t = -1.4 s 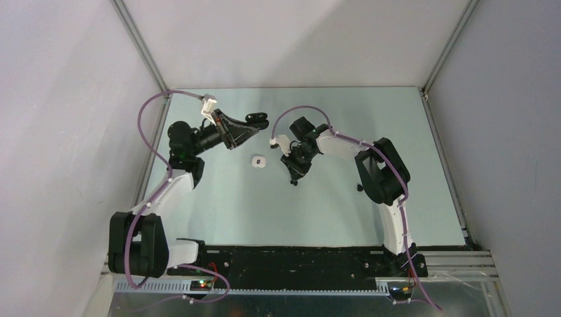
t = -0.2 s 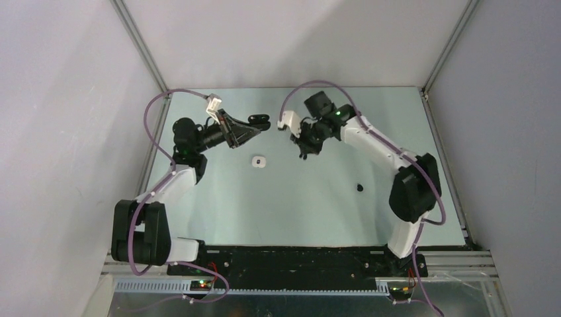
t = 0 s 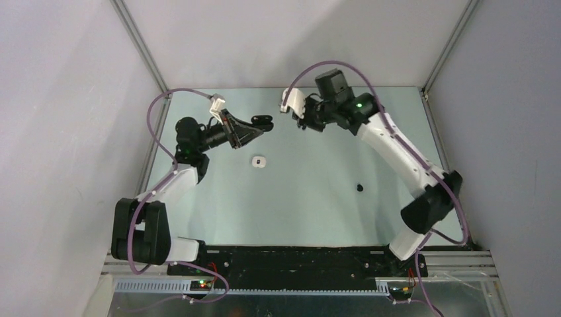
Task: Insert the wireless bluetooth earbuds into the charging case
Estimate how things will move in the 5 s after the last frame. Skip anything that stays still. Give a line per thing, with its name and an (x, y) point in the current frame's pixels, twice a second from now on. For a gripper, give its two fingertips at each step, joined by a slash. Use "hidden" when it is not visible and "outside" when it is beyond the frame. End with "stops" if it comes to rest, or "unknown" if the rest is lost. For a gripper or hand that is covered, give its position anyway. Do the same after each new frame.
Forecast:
robot's left gripper: (261, 128)/(263, 130) (271, 128)/(272, 130) (273, 130)/(274, 132) (273, 130)/(274, 133) (273, 130)/(274, 133) (273, 129)/(274, 132) (273, 129)/(274, 132) (273, 128)/(274, 131) (267, 126)/(268, 130) (264, 128)/(265, 131) (262, 131)/(264, 134)
robot's right gripper: (301, 123)/(301, 123) (285, 103)/(285, 103) (270, 112)/(270, 112) (265, 123)/(265, 123) (265, 121)/(265, 121) (268, 121)/(268, 121) (268, 124)/(268, 121) (279, 124)/(280, 114) (349, 176)/(350, 172) (361, 182)/(364, 182) (361, 185)/(365, 184)

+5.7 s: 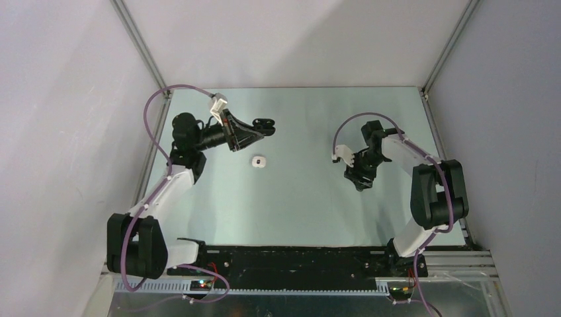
black earbud: (359, 187) (359, 187) (358, 187) (355, 186) (348, 185) (348, 185) hidden hidden hidden hidden hidden
robot's right gripper: (358, 189)/(359, 177) (359, 190)/(357, 178) (357, 190)/(357, 184) (351, 186)/(355, 183) (340, 182)/(351, 181) (342, 177)/(347, 168) (350, 198)/(347, 190) (350, 193)/(348, 187) (350, 193)/(348, 187) (349, 192)/(347, 186) (346, 183)/(345, 180)

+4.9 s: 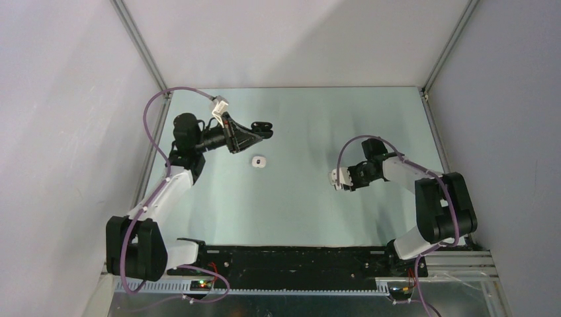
black charging case: (261, 130) (261, 130) (270, 130) (279, 137) (279, 138) (279, 139) (279, 139) (279, 138) stops
robot's left gripper: (260, 135)/(261, 137) (260, 135)/(262, 137) (266, 134)/(268, 137) (277, 140)/(277, 145) (277, 141)/(278, 145) (277, 141)/(278, 145) (277, 141)/(278, 145) (276, 141)/(277, 145) (276, 140)/(276, 144) stops
robot's right gripper: (346, 184)/(345, 180) (345, 178)/(345, 178) (310, 141)/(310, 141) (289, 140)/(289, 140) (286, 138)/(286, 138) (285, 141)/(285, 141) (287, 140)/(287, 140) (287, 139)/(287, 139) (286, 138)/(286, 138) stops

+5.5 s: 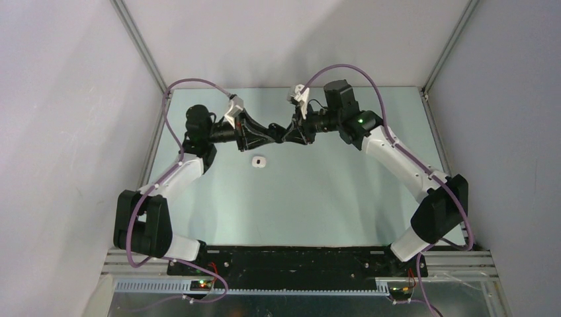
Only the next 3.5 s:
black charging case: (276, 132) (276, 132) (276, 131) (275, 127) (285, 144) (292, 155) (295, 161) (297, 167)
robot's left gripper: (274, 134)/(274, 139) (273, 133)/(273, 137) (273, 134)/(273, 137) (273, 128)/(274, 130) (281, 144)/(282, 144) (305, 175)/(307, 176) (280, 149)/(296, 153) (213, 73)/(238, 79)
robot's right gripper: (282, 139)/(283, 135) (285, 139)/(289, 122) (279, 145)/(287, 123) (279, 154)/(286, 129) (316, 132)/(333, 116) (320, 136)/(337, 123) (316, 122)/(334, 111) (341, 85)/(366, 81)

